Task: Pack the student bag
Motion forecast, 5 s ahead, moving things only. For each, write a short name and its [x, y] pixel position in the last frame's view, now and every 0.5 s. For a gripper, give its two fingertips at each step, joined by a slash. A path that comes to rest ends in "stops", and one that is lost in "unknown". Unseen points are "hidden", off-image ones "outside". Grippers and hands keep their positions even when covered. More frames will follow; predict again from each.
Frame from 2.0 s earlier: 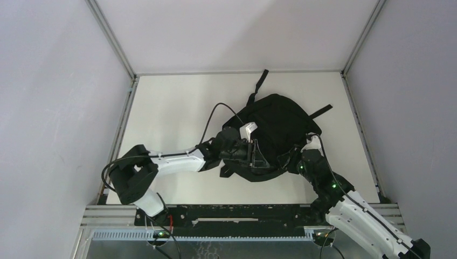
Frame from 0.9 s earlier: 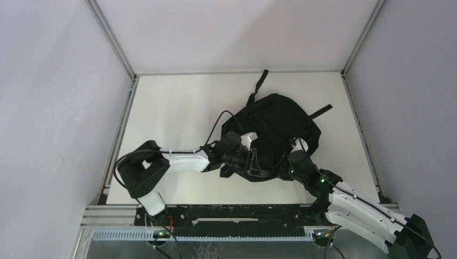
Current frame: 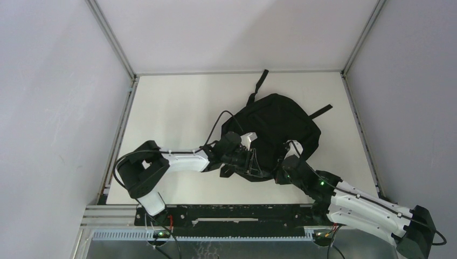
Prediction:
robot's left gripper: [259, 174]/[262, 175] [253, 166]/[257, 167] [244, 153]/[248, 153] [237, 152]/[241, 152] [239, 161]/[244, 162] [241, 152]/[246, 154] [246, 159]/[250, 161] [251, 167]/[255, 168] [255, 164]/[257, 165] stops
robot's right gripper: [272, 173]/[272, 173] [265, 168]/[277, 164] [257, 171]/[269, 165] [260, 157]/[260, 157] [254, 150]/[254, 150] [251, 153]/[251, 153] stops

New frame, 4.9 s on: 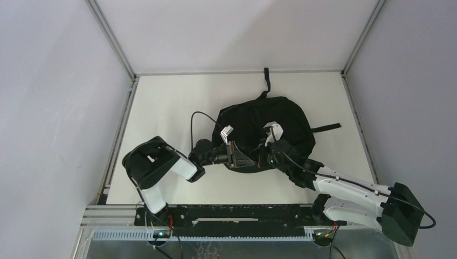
robot's right gripper: [251, 153]/[251, 153] [253, 152]/[253, 152] [260, 156]/[266, 155] [263, 163]/[272, 162] [271, 157]/[281, 158] [271, 162]/[280, 162] [271, 158]/[281, 164] [265, 162]/[272, 171] [266, 164]/[267, 165] stops

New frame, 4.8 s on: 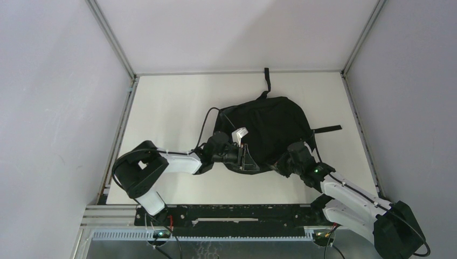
robot's left gripper: [257, 168]/[260, 169] [257, 168]/[260, 169] [256, 166]/[261, 170] [261, 166]/[267, 171] [264, 170]/[268, 173] [263, 169]/[266, 171] [259, 169]/[261, 171] [260, 168]/[260, 168] [255, 168]/[255, 168] [245, 164]/[245, 164] [237, 161]/[237, 161]
robot's right gripper: [269, 163]/[269, 163] [269, 163]/[269, 163] [269, 163]/[269, 163] [269, 163]/[269, 163] [269, 163]/[269, 163] [269, 163]/[269, 163] [269, 163]/[269, 163] [269, 163]/[269, 163] [269, 164]/[269, 164] [275, 162]/[275, 162] [290, 158]/[290, 158]

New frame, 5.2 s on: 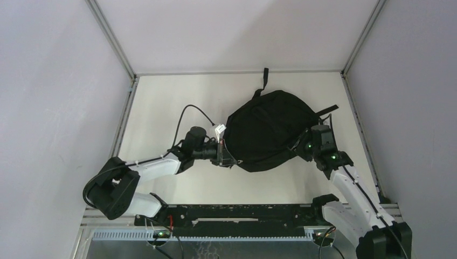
robot's left gripper: [236, 162]/[236, 162] [235, 158]/[235, 158] [234, 158]/[234, 158] [230, 141]/[230, 141] [220, 141]/[220, 141] [215, 137]/[215, 137] [213, 138]/[213, 138] [214, 137]/[214, 137] [215, 137]/[215, 137] [216, 141]/[216, 141] [220, 139]/[220, 139]
robot's right gripper: [290, 146]/[295, 150] [258, 161]/[271, 154] [250, 160]/[251, 159] [251, 159]/[251, 159] [252, 161]/[252, 160] [226, 170]/[238, 152] [224, 152]/[224, 152] [243, 169]/[243, 169] [223, 159]/[232, 147] [234, 159]/[234, 159] [248, 168]/[248, 168]

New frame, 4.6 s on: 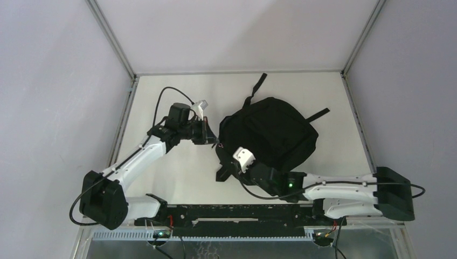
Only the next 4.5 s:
black backpack: [268, 137] [268, 138] [268, 139] [269, 141] [271, 144] [272, 147] [274, 150] [283, 134] [291, 117] [299, 102]
robot's left gripper: [218, 140]/[218, 140] [220, 137]/[220, 137] [222, 136]/[222, 136] [222, 137]/[222, 137] [224, 135]/[224, 135] [231, 130]/[231, 130] [238, 125]/[238, 125] [224, 89]/[237, 91] [193, 96]/[212, 101] [181, 122]/[199, 119]
robot's right gripper: [241, 165]/[241, 165] [244, 176]/[255, 162] [220, 161]/[235, 146] [229, 154]/[229, 154] [243, 171]/[243, 171] [246, 182]/[246, 182] [249, 184]/[249, 184] [253, 164]/[253, 164] [254, 100]/[271, 100] [277, 127]/[297, 127]

